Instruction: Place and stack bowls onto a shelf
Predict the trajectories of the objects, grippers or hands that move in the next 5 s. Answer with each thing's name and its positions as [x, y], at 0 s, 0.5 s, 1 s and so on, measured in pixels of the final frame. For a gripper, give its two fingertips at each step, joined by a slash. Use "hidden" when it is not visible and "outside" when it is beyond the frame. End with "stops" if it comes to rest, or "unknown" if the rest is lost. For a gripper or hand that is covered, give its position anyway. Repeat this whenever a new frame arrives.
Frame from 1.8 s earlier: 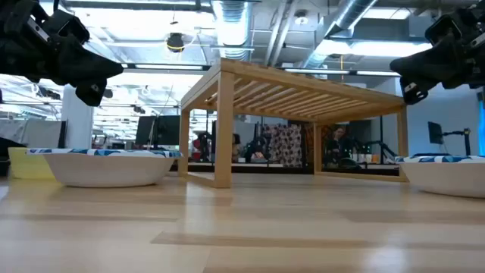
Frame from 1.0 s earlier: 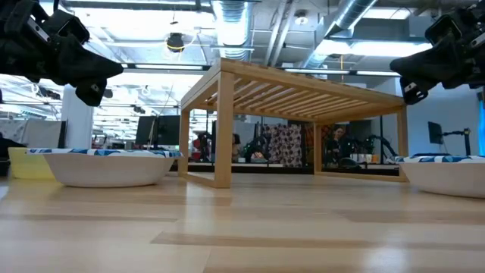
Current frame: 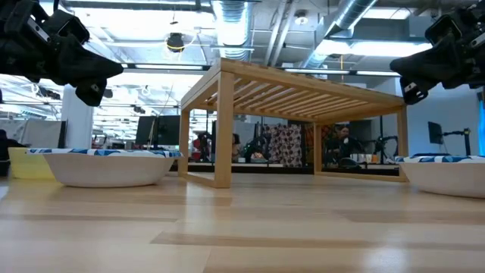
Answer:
yellow plastic bowl: [47, 163] [47, 163] [47, 163] [47, 163] [47, 163] [47, 163] [51, 163] [77, 142] [129, 90] [181, 37] [216, 39]
robot's left gripper: [120, 70]/[120, 70] [126, 49]/[126, 49] [138, 20]/[137, 15] [104, 74]/[117, 61] [80, 125]/[100, 122] [81, 149]/[104, 150] [89, 158]/[103, 159] [96, 153]/[96, 153] [104, 75]/[104, 75] outside [239, 24]/[239, 24]

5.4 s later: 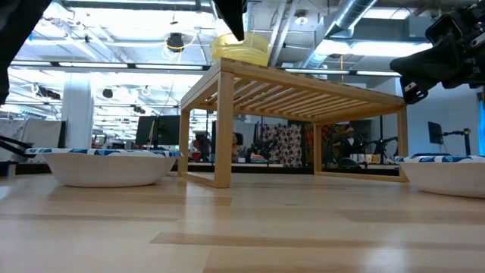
yellow plastic bowl: [239, 52] [233, 55] [232, 64] [231, 69] stops
robot's left gripper: [241, 39]/[241, 39] [237, 42]/[237, 42] [234, 56]/[234, 56] [236, 55]/[236, 55] [236, 55]/[237, 53] [245, 27]/[248, 14] outside outside outside outside outside
robot's right gripper: [391, 67]/[389, 69] [391, 67]/[389, 69] [391, 67]/[389, 69] [391, 67]/[389, 69] [391, 67]/[389, 69] [391, 67]/[389, 69] [391, 67]/[389, 69] [391, 67]/[389, 69] outside outside [424, 3]/[424, 6]

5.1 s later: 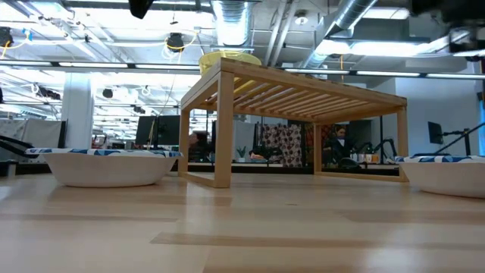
white paper bowl with blue rim: [464, 176] [464, 176] [464, 176] [463, 176] [456, 126] [428, 1] [384, 36] [340, 70] [326, 82] [330, 80] [330, 80]
robot's left gripper: outside outside [187, 1]/outside [187, 2]/outside [184, 9]/outside stops
robot's right gripper: [460, 16]/[461, 20] outside outside outside outside outside [366, 41]/[367, 41] [352, 75]/[352, 75] [345, 83]/[347, 84] [347, 73]/[357, 80] [372, 60]/[386, 72]

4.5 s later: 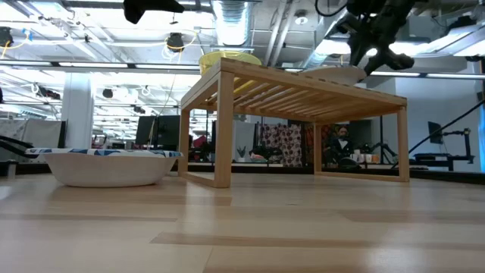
robot's left gripper: [185, 8]/outside [185, 8]/outside outside outside [168, 36]/[177, 28] [108, 105]/[116, 106] [116, 137]/[121, 138] [110, 148]/[114, 151] [111, 153]/[113, 157] [109, 157]/[110, 159] [114, 141]/[114, 141]
robot's right gripper: [347, 73]/[357, 80] [372, 60]/[386, 72] outside/[382, 20] outside outside/[355, 4] outside/[344, 19] outside/[340, 21] [332, 7]/[334, 34] [323, 21]/[327, 47] [319, 12]/[323, 40] [319, 12]/[322, 40]

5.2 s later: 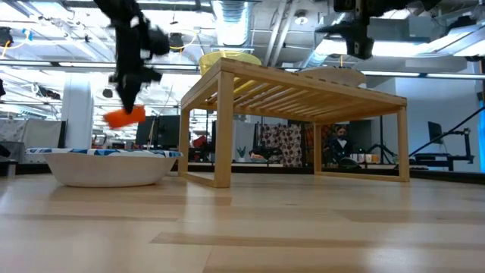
orange plastic bowl: [125, 117] [174, 76] [222, 36] [229, 37] [227, 46] [231, 50] [231, 61] [231, 64] stops
robot's left gripper: [131, 112]/[131, 112] [183, 20]/[183, 20] [217, 16]/[217, 16] [221, 31]/[221, 31] [214, 43]/[214, 43] [217, 43]/[217, 43] [222, 36]/[215, 35] outside outside outside outside
robot's right gripper: outside/[316, 28] outside outside outside outside/[320, 1] outside/[320, 1] outside/[319, 3] outside/[319, 4] outside/[318, 0] outside outside

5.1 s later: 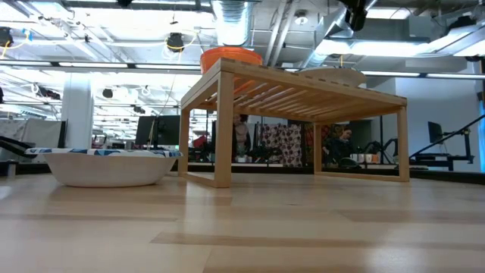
blue plastic bowl: hidden hidden hidden hidden hidden hidden [167, 1] [223, 22] [229, 37] [230, 59] [230, 64]
robot's left gripper: outside outside outside outside outside outside outside [223, 27]/[223, 27] [221, 42]/[221, 42] [222, 52]/[222, 51] [223, 49]/[225, 43]
robot's right gripper: outside outside/[309, 2] outside/[301, 17] outside/[302, 15] outside/[302, 16] outside/[301, 15] outside outside stops

